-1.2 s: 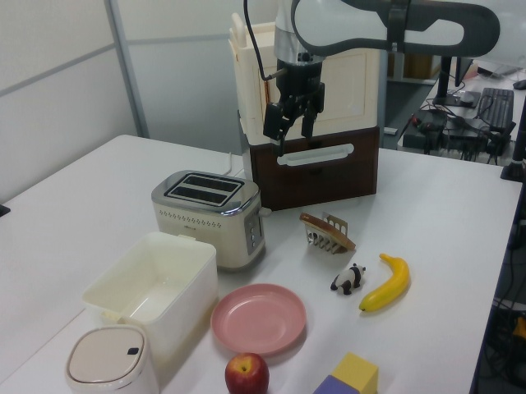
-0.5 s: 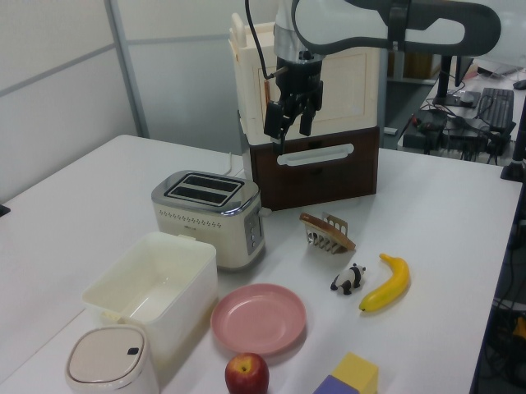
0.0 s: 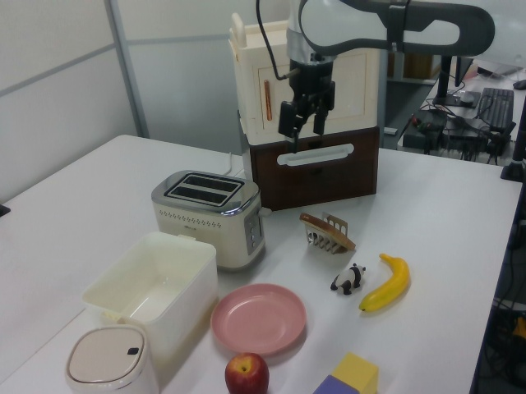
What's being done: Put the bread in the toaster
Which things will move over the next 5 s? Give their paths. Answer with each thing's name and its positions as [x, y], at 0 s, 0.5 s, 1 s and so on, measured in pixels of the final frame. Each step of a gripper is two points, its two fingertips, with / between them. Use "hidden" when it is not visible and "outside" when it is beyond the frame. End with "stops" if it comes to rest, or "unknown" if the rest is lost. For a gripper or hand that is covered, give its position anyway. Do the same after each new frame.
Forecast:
slice of bread: [327, 233] [327, 233] [327, 233] [327, 233] [327, 233] [329, 229] [328, 222] [316, 200] [284, 164] [234, 141] [212, 163]
gripper: [318, 135]/[294, 152] [333, 165]/[313, 185] [321, 195]/[304, 217] [322, 203]/[305, 225] [330, 205]/[314, 227] [329, 218]/[325, 223] [327, 217]/[324, 220] [320, 192]/[317, 196] [292, 144]/[288, 147] [241, 130]/[237, 133] [218, 155]/[215, 158]

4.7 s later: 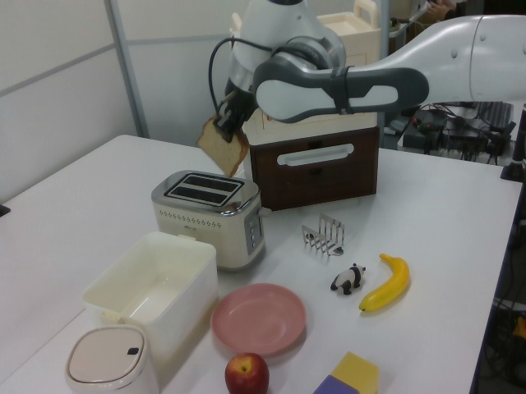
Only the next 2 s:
slice of bread: [223, 146] [207, 170] [209, 179] [201, 189] [192, 199]
gripper: [231, 136]/[228, 139] [215, 160]/[211, 163] [217, 171]/[214, 174] [229, 165]/[213, 181] [247, 152]/[223, 175]

